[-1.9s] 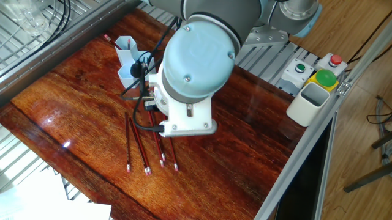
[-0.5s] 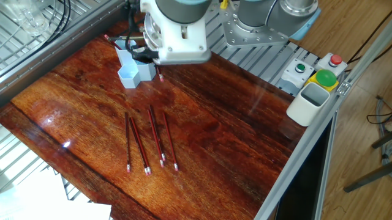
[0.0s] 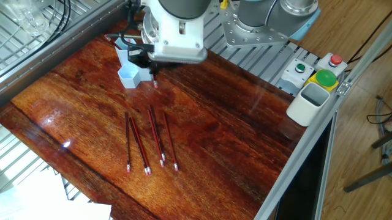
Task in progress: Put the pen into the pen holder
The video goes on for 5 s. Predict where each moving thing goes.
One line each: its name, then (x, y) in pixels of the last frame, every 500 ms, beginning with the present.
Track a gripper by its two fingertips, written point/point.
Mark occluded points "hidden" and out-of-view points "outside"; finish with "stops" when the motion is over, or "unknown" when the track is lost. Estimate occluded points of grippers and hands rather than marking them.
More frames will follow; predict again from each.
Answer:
red pencil with eraser: (151, 61) (149, 49) (141, 39) (139, 28) (136, 16) (134, 6) (134, 1) (128, 3) (129, 13) (129, 18) (128, 20)
gripper: (154, 68)/(153, 68) (155, 57)/(155, 57) (143, 44)/(143, 44) (142, 25)/(141, 25) (136, 10)/(135, 10) (137, 7)/(137, 7) outside (135, 0)/(135, 0) (135, 9)/(134, 9) (134, 15)/(134, 15) (137, 16)/(137, 17)

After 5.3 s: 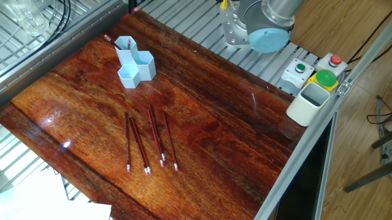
red pencil with eraser: (126, 19) hidden hidden hidden hidden (124, 2) (129, 5) (128, 11) (127, 17) (125, 23) (122, 30)
gripper: (133, 13)/(133, 13) outside outside outside outside outside outside (129, 6)/(129, 6) (129, 11)/(128, 11) (127, 17)/(126, 17) (125, 24)/(125, 24)

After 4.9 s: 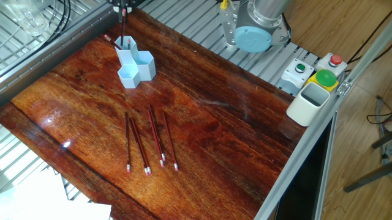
red pencil with eraser: (123, 29) (122, 35) (121, 38) (121, 42) (122, 44) (123, 44) (124, 46) (126, 50) (128, 54) stops
gripper: (125, 22)/(125, 22) (125, 28)/(124, 28) (124, 32)/(123, 32) (123, 35)/(123, 35) (126, 37)/(125, 37) (127, 38)/(124, 38) (129, 35)/(119, 35) (127, 29)/(117, 29) (125, 15)/(119, 15) (133, 15)/(133, 15) (143, 11)/(142, 11)

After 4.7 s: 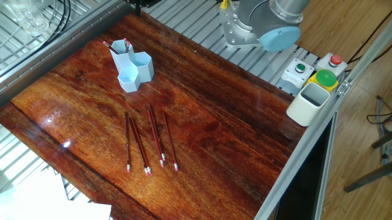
gripper: (139, 15)/(139, 15) (143, 8)/(143, 8) (148, 7)/(146, 7) (160, 7)/(152, 6) (171, 27)/(163, 26) (175, 42)/(167, 40) (180, 53)/(169, 51) (184, 70)/(173, 69) (187, 85)/(177, 84) (189, 88)/(178, 88) (190, 106)/(179, 106)

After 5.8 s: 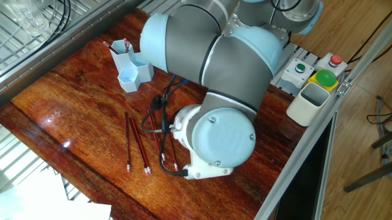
red pencil with eraser: (170, 141) (170, 141) (170, 141) (170, 141) (170, 141) (170, 141) (170, 141) (170, 141) (170, 134) (169, 130) hidden
gripper: (191, 119)/(178, 121) (188, 133)/(175, 135) (179, 155)/(166, 158) (175, 152)/(163, 156) (179, 147)/(167, 151) (179, 146)/(168, 149) (176, 146)/(167, 149) (174, 149)/(174, 149) (171, 140)/(171, 140) (175, 132)/(175, 132) (183, 140)/(183, 140)

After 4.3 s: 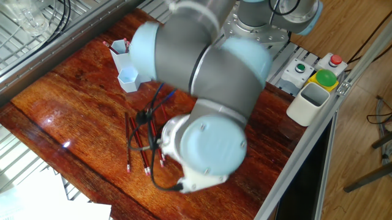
red pencil with eraser: (169, 130) hidden hidden hidden hidden hidden (172, 78) (167, 61) (162, 45) (158, 30) (154, 15)
gripper: (173, 133)/(172, 133) (182, 137)/(182, 137) (184, 141)/(183, 141) (185, 140)/(184, 140) (185, 138)/(184, 138) (183, 123)/(183, 123) (173, 84)/(173, 84) (171, 68)/(171, 68) (163, 43)/(163, 43) (159, 13)/(158, 13) (155, 19)/(154, 19)

